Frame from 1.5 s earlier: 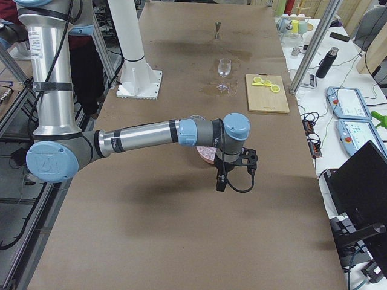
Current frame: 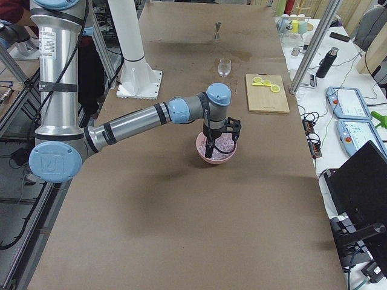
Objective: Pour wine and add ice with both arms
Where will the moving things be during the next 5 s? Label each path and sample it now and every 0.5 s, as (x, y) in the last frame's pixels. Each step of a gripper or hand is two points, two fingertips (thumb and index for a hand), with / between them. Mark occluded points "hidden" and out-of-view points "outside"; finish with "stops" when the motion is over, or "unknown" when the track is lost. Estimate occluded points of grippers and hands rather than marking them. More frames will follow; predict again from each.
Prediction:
robot's left gripper: outside/(214, 1) (216, 5)/(213, 8) (216, 7)/(211, 10) (216, 11)/(211, 14) (218, 18)/(213, 20) (217, 22)/(212, 25) (215, 27)/(210, 30) (216, 26)/(211, 30) (217, 29)/(212, 33) (218, 29)/(213, 33) (220, 29)/(216, 33)
robot's right gripper: (211, 141)/(208, 157) (218, 133)/(216, 148) (222, 130)/(220, 144) (223, 134)/(221, 148) (221, 136)/(219, 149) (218, 138)/(217, 151) (216, 137)/(214, 149) (216, 139)/(214, 150) (216, 142)/(214, 152) stops

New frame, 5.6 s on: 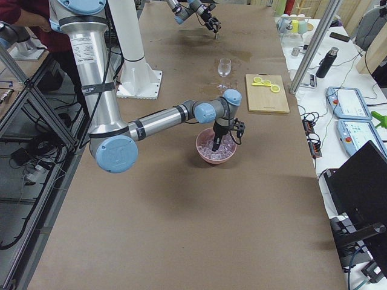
steel jigger: (218, 30) (218, 30) (218, 30) (218, 30) (218, 30) (218, 31) (218, 31) (221, 33) (224, 35) (228, 35) (231, 36)
clear ice cube: (215, 150) (215, 150) (216, 149) (216, 148) (216, 148) (216, 148) (215, 149) (218, 147) (221, 146) (223, 144) (225, 141)
human hand on the left: (47, 25)/(49, 31) (47, 25)/(49, 31) (47, 24)/(48, 30) (46, 21)/(46, 28) (39, 29)/(40, 36) (31, 38)/(34, 45) (24, 47)/(29, 54) (25, 44)/(31, 51) (27, 41)/(34, 47) (28, 43)/(35, 49) (29, 43)/(36, 50)
robot's left gripper: (221, 30)/(217, 34) (221, 32)/(218, 35) (220, 32)/(218, 35) (220, 32)/(218, 34) (220, 33)/(218, 34) (220, 33)/(219, 34) (220, 33)/(219, 34) (220, 34)/(219, 35) (225, 37)/(223, 38) (229, 36)/(228, 37) (235, 38)/(233, 39)
robot's right gripper: (215, 144)/(214, 151) (215, 144)/(214, 150) (218, 142)/(217, 148) (218, 142)/(217, 148) (217, 142)/(216, 149) (216, 144)/(215, 151) (216, 145)/(215, 149) (218, 144)/(217, 148) (222, 142)/(221, 147) (225, 141)/(224, 145) (226, 137)/(225, 141)

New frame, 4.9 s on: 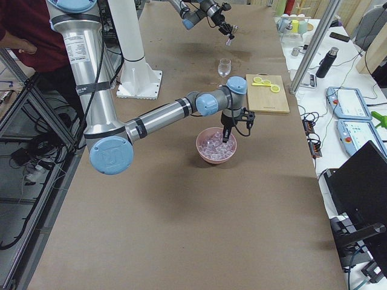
steel jigger: (232, 36) (231, 36) (231, 37) (230, 39) (230, 42) (231, 44) (230, 46) (227, 48) stops
clear ice cube: (225, 142) (226, 137) (227, 133) (226, 132) (226, 132) (226, 132) (226, 133) (226, 133) (226, 132) (226, 129) (227, 124)
robot's left gripper: (234, 38)/(232, 39) (234, 38)/(233, 38) (232, 41)/(231, 42) (231, 44)/(229, 45) (232, 45)/(230, 48) (234, 46)/(232, 49) (234, 47)/(232, 50) (231, 51)/(229, 53) stops
robot's right gripper: (226, 138)/(225, 142) (228, 132)/(227, 137) (227, 127)/(226, 132) (227, 128)/(226, 132) (228, 128)/(227, 132) (228, 128)/(227, 132) (228, 128)/(227, 133) (228, 129)/(227, 133) (228, 128)/(227, 132) (227, 124)/(226, 129) (228, 119)/(227, 124)

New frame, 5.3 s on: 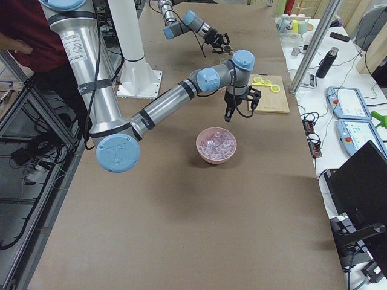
clear ice cube: (227, 121) (228, 119) (229, 116) (230, 115) (230, 114) (230, 112) (230, 109) (230, 105) (230, 99) (231, 93) (235, 83)
robot's left gripper: (233, 51)/(231, 54) (234, 50)/(232, 53) (235, 49)/(233, 52) (236, 50)/(234, 53) (236, 50)/(234, 52) (237, 48)/(235, 51) (238, 47)/(236, 50) (238, 46)/(236, 49) (239, 45)/(237, 47) stops
robot's right gripper: (229, 117)/(227, 121) (231, 112)/(229, 116) (231, 110)/(230, 115) (231, 110)/(230, 115) (231, 110)/(230, 114) (231, 107)/(230, 111) (232, 104)/(230, 108) (231, 100)/(230, 104) (232, 95)/(230, 99) (232, 90)/(231, 94) (237, 81)/(236, 84)

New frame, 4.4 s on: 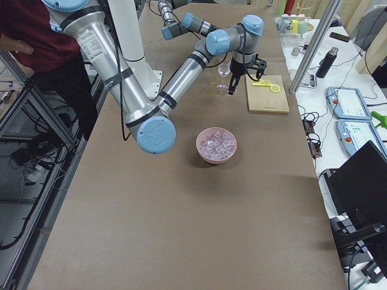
steel jigger: hidden hidden (233, 39) (231, 38) (228, 32) (227, 27) hidden hidden (219, 30) stops
clear ice cube: (230, 94) (235, 84) (238, 73) (237, 61) (234, 56) (231, 54) (228, 55) (227, 57) (226, 59) (226, 63) (225, 69)
robot's left gripper: (238, 43)/(236, 46) (236, 43)/(234, 46) (238, 42)/(236, 45) (234, 40)/(232, 43) (230, 30)/(228, 32) (229, 26)/(228, 28) (227, 24)/(225, 26) (224, 26)/(223, 28) (222, 30)/(221, 31) stops
robot's right gripper: (232, 90)/(231, 94) (237, 82)/(235, 86) (240, 70)/(238, 74) (238, 59)/(237, 62) (236, 53)/(236, 56) (232, 52)/(232, 54) (230, 55)/(229, 58) (228, 58)/(228, 60) (226, 59)/(226, 61) stops

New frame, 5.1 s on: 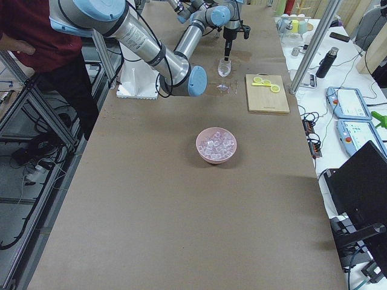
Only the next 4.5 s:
robot's left gripper: (221, 31)/(220, 32) (221, 30)/(220, 31) (221, 30)/(220, 31) (221, 30)/(220, 31) (221, 30)/(219, 32) (222, 29)/(219, 32) (220, 25)/(215, 30) (220, 13)/(216, 17) (230, 0)/(227, 3) outside
robot's right gripper: (228, 55)/(227, 61) (239, 54)/(238, 62) (243, 89)/(244, 99) (250, 133)/(254, 147) (243, 156)/(248, 175) (232, 166)/(236, 186) (223, 176)/(226, 196) (220, 179)/(222, 200) (221, 178)/(223, 199) (223, 177)/(225, 198)

